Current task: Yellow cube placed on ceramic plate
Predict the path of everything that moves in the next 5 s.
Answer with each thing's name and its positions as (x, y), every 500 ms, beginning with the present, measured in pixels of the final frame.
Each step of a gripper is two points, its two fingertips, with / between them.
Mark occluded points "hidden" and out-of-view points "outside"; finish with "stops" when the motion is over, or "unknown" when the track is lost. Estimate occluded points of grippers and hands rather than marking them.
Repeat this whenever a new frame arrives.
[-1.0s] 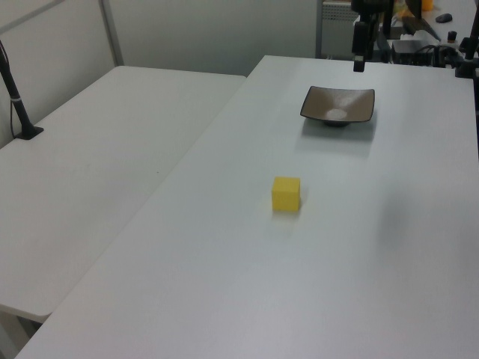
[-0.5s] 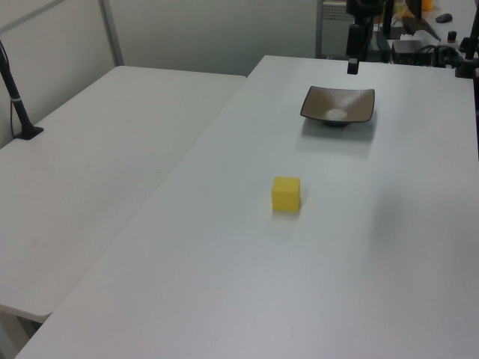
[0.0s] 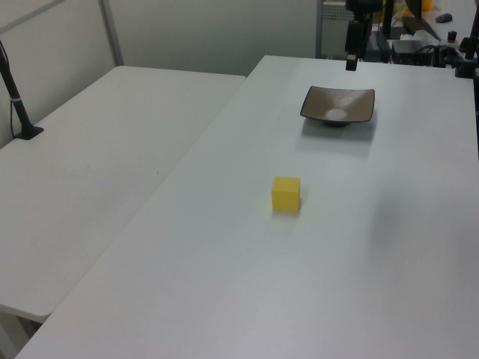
yellow cube: (286, 194) (286, 194) (286, 194) (286, 194) (286, 194) (286, 194) (286, 194) (286, 194) (286, 194) (285, 192) (285, 177)
robot gripper: (350, 68)/(360, 57) (326, 71)/(336, 59) (298, 108)/(307, 94) (276, 139)/(285, 123) (275, 156)/(283, 139) (276, 182)/(281, 162) (284, 191)/(288, 170) (285, 202)/(289, 181) (285, 202)/(289, 183) (285, 199)/(288, 185) (285, 183)/(287, 169)

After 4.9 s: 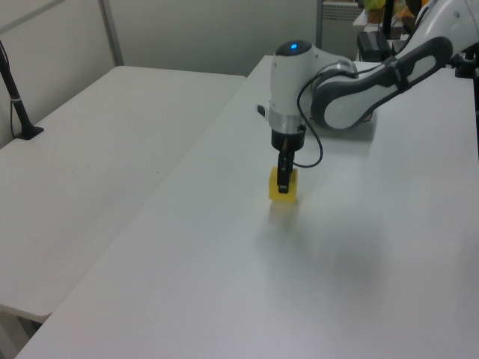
yellow cube: (283, 184) (298, 129) (332, 74) (353, 50) (360, 48) (344, 70) (336, 91) (336, 98) (335, 103) stops
robot gripper: (283, 191)/(285, 177) (298, 134)/(300, 123) (333, 77)/(335, 69) (354, 52)/(356, 45) (362, 51)/(363, 44) (346, 74)/(347, 67) (337, 94)/(339, 87) (337, 101)/(339, 93) (336, 99)/(338, 90) (338, 70)/(342, 61) (362, 39)/(367, 31)

